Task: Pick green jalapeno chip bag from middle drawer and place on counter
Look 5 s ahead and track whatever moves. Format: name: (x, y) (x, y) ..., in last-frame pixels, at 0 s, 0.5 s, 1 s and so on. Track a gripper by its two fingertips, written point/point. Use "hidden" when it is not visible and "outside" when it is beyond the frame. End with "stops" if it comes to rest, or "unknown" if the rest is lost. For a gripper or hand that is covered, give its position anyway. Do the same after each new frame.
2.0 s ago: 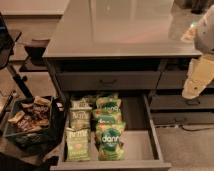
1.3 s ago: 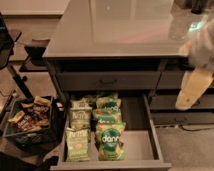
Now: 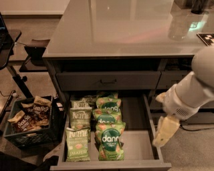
robot gripper: (156, 145)/(156, 99) (136, 151)/(140, 108) (124, 153)/(130, 112) (117, 155)/(124, 115) (102, 159)/(112, 122) (98, 160)/(107, 126) (95, 162)/(104, 129) (89, 159)/(99, 132) (86, 156)/(96, 133) (84, 154)/(95, 133) (83, 153)/(96, 134)

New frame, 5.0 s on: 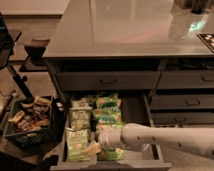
green Kettle jalapeno chip bag: (78, 145) (78, 145) (78, 145) (78, 145) (78, 145) (77, 145) (77, 146) (76, 146) (77, 143) (81, 135) (89, 118)
robot gripper: (83, 153)/(96, 134) (82, 155)/(96, 133) (79, 156)/(94, 133) (75, 156)/(91, 135) (73, 155)/(88, 135) (72, 153)/(86, 136) (72, 149)/(83, 137) (73, 147)/(80, 140) (74, 144)/(80, 138) (78, 135)/(84, 129) (88, 118)/(93, 112)

